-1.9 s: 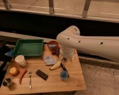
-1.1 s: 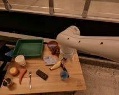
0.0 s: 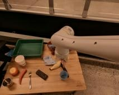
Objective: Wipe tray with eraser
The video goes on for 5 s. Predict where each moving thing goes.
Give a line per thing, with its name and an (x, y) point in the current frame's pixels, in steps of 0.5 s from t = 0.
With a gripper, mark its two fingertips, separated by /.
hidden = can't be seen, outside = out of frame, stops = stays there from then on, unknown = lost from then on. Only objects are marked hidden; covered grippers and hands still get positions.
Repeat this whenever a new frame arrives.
robot's right gripper: (57, 60)/(70, 61) (42, 63)/(54, 61) (40, 64)/(53, 62) (40, 68)/(51, 66) (40, 72)/(51, 70) (40, 73)/(51, 71) (39, 73)/(49, 69) (37, 74)/(47, 70) (36, 74)/(46, 71) (37, 74)/(45, 72) (42, 72)/(43, 72)

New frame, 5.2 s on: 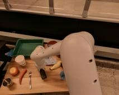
black eraser: (43, 74) (46, 62) (48, 55) (46, 53) (41, 47) (36, 43) (34, 44) (33, 46) (32, 47) (34, 50) (36, 47)
robot's right gripper: (42, 70)/(43, 70) (47, 60)/(48, 60) (47, 52)/(48, 52) (47, 51)/(48, 51) (42, 44)/(43, 44) (35, 40)/(36, 40) (35, 41)/(36, 40) (32, 42)/(33, 41) (32, 43)/(33, 43) (34, 46)/(35, 46) (36, 44)/(37, 44)

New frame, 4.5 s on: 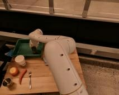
black eraser: (34, 50) (36, 47) (32, 46) (29, 48) (33, 45) (31, 45) (31, 47) (34, 47) (35, 45) (32, 48) (33, 48)
robot's right gripper: (34, 46)/(35, 46) (36, 44)/(37, 44) (32, 42)/(33, 42) (29, 44)/(29, 44) (32, 42)/(33, 41) (32, 39)/(33, 39) (28, 44)/(29, 43) (34, 45)/(34, 45) (36, 42)/(36, 42) (32, 45)/(32, 45) (33, 46)/(34, 46)

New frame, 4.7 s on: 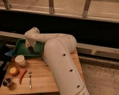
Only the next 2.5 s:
black eraser: (31, 50) (34, 48) (36, 46) (36, 47) (35, 47) (33, 47)
robot's right gripper: (31, 46)/(31, 46) (35, 45)/(36, 45) (34, 43)/(35, 42) (31, 46)/(32, 46) (36, 44)/(36, 43) (32, 43)/(33, 43)

